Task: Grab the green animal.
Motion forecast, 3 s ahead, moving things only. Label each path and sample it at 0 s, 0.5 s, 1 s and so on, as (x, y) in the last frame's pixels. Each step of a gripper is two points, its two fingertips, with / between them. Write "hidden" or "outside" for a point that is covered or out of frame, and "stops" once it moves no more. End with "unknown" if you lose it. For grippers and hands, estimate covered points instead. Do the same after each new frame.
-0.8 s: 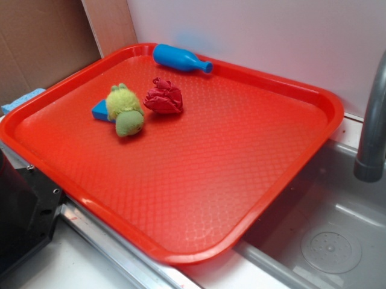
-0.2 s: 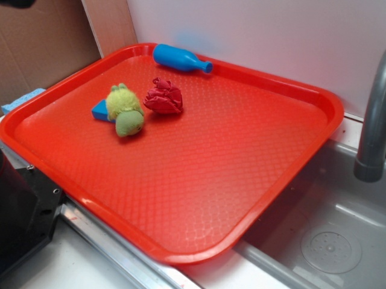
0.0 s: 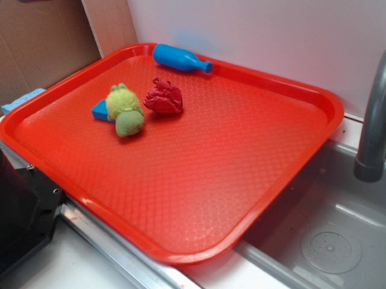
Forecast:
green plush animal: (125, 111) (125, 111) (125, 111) (125, 111) (117, 100) (100, 76) (83, 52)
crumpled red paper: (164, 98) (164, 98) (164, 98) (172, 86) (176, 81) (175, 85) (175, 89)
robot's right gripper: (9, 15)/(53, 12) (56, 53)/(106, 38) (86, 86)/(132, 75) (106, 110)/(149, 103) (116, 123)/(153, 118) (112, 110)/(140, 106) (97, 68)/(124, 70)

